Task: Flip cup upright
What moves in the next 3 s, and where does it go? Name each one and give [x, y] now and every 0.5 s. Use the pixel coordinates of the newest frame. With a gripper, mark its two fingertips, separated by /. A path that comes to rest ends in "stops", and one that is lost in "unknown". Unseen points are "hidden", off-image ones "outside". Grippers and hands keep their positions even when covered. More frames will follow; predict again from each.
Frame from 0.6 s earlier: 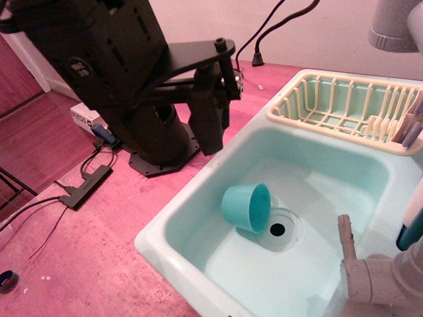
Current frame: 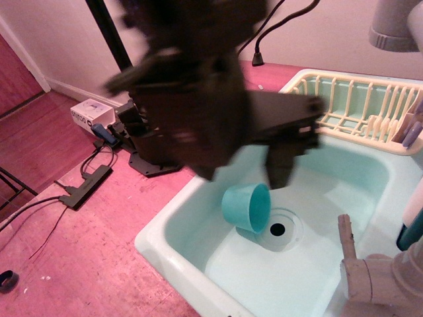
black robot gripper: [208, 179]/[278, 187] [223, 180]/[284, 188] [237, 180]/[290, 189] [241, 188]/[288, 199] [234, 207]/[276, 221] [221, 203]/[246, 214] [217, 208]/[231, 215]

